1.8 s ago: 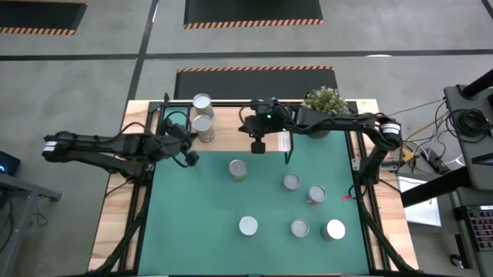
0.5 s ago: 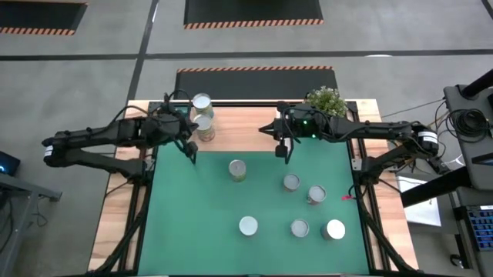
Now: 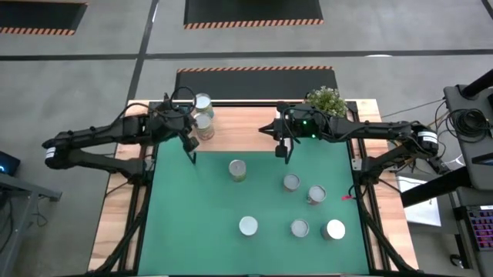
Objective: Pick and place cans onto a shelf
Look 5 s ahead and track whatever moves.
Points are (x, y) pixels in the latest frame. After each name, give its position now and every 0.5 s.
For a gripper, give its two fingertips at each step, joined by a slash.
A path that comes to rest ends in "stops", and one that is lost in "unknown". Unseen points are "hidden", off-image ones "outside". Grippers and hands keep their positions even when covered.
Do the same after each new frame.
robot's left gripper: (195, 120)/(195, 120) (199, 119)/(199, 119) (202, 120)/(202, 120) (199, 118)/(199, 118) (202, 119)/(202, 119) (203, 119)/(203, 119) (202, 118)/(202, 118) (213, 136)/(213, 136) (214, 172)/(214, 172) (205, 158)/(205, 158) (200, 146)/(200, 146)
robot's right gripper: (258, 129)/(258, 129) (258, 129)/(258, 129) (258, 129)/(258, 129) (258, 129)/(258, 129) (259, 130)/(259, 130) (259, 130)/(259, 130) (259, 130)/(259, 130) (259, 135)/(259, 135) (261, 176)/(261, 176) (282, 191)/(282, 191) (297, 181)/(297, 181)

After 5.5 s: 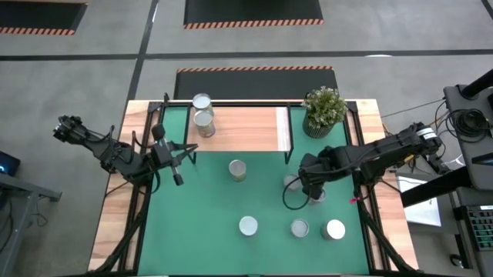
red-labelled tin can: (248, 227) (248, 227) (248, 227) (248, 227) (248, 227) (248, 227) (247, 223) (246, 221) (242, 179) (238, 128) (241, 118)
robot's right gripper: (310, 181)/(315, 172) (276, 184)/(279, 168) (258, 207)/(256, 192) (249, 219)/(246, 200) (253, 231)/(248, 211) (251, 236)/(245, 217) (248, 234)/(243, 216) (247, 231)/(243, 214) (237, 196)/(236, 178) (235, 132)/(240, 117) (237, 123)/(242, 108)

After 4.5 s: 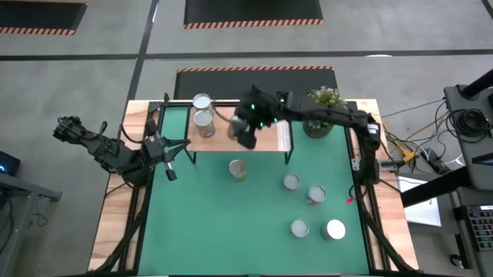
red-labelled tin can: (238, 128) (241, 118) (242, 122) (240, 123) (237, 119) (235, 116) stops
robot's left gripper: (190, 141)/(190, 141) (190, 140)/(190, 140) (190, 140)/(190, 140) (190, 141)/(190, 141) (190, 141)/(190, 141) (191, 141)/(191, 141) (194, 121)/(194, 121) (199, 115)/(199, 115) (203, 117)/(203, 117) (203, 120)/(203, 120) (204, 115)/(204, 115)
robot's right gripper: (235, 132)/(240, 117) (237, 123)/(242, 108) (234, 120)/(240, 106) (240, 118)/(241, 115) (235, 113)/(235, 113) (233, 109)/(233, 109) (239, 129)/(239, 129) (255, 144)/(255, 144) (261, 146)/(261, 146) stops

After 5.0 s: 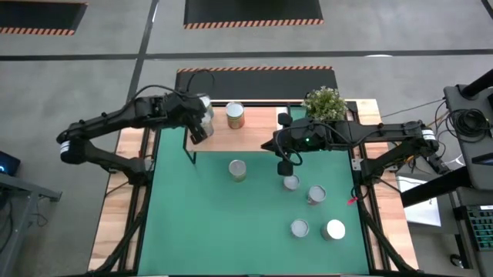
small tin can: (291, 183) (291, 183) (291, 183) (291, 183) (291, 183) (291, 183) hidden hidden (260, 170) (261, 146) (262, 140)
robot's left gripper: (204, 115)/(204, 115) (210, 123)/(210, 123) (214, 156)/(214, 156) (214, 162)/(214, 162) (214, 158)/(214, 158) (214, 158)/(214, 158) (214, 157)/(214, 157) (208, 151)/(208, 151) (198, 145)/(198, 145) stops
robot's right gripper: (261, 147)/(261, 147) (264, 165)/(264, 165) (280, 180)/(280, 180) (288, 185)/(288, 185) (287, 188)/(289, 179) (290, 190)/(294, 173) (289, 191)/(292, 178) (280, 194)/(282, 181) (262, 178)/(264, 164) (258, 148)/(260, 135) (260, 147)/(263, 131)

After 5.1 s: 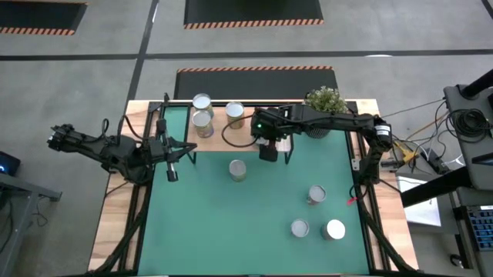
red-labelled tin can: (235, 115) (235, 115) (235, 115) (235, 115) (234, 116) (229, 121) (227, 123) stops
robot's left gripper: (197, 145)/(197, 145) (197, 145)/(197, 145) (197, 145)/(197, 145) (197, 145)/(197, 145) (197, 145)/(197, 145) (197, 145)/(197, 145) (210, 148)/(210, 148) (226, 124)/(226, 124) (232, 116)/(232, 116) (232, 122)/(232, 122) (234, 120)/(234, 120)
robot's right gripper: (260, 147)/(263, 131) (256, 139)/(259, 123) (243, 132)/(244, 118) (245, 116)/(245, 115) (243, 102)/(243, 102) (237, 113)/(237, 112) (248, 129)/(248, 129) (264, 150)/(264, 150) (274, 153)/(274, 153) stops

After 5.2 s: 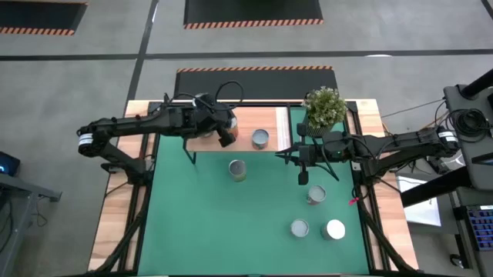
red-labelled tin can: (228, 128) (227, 132) (226, 135) (222, 137) (220, 138) (213, 138) (205, 138) (199, 138) stops
robot's left gripper: (230, 116)/(230, 116) (232, 123)/(232, 123) (226, 126)/(226, 126) (227, 127)/(227, 127) (225, 130)/(225, 130) (216, 131)/(216, 131) (210, 129)/(210, 129) (201, 129)/(201, 129) (202, 126)/(202, 126) (198, 104)/(198, 104) (202, 98)/(202, 98)

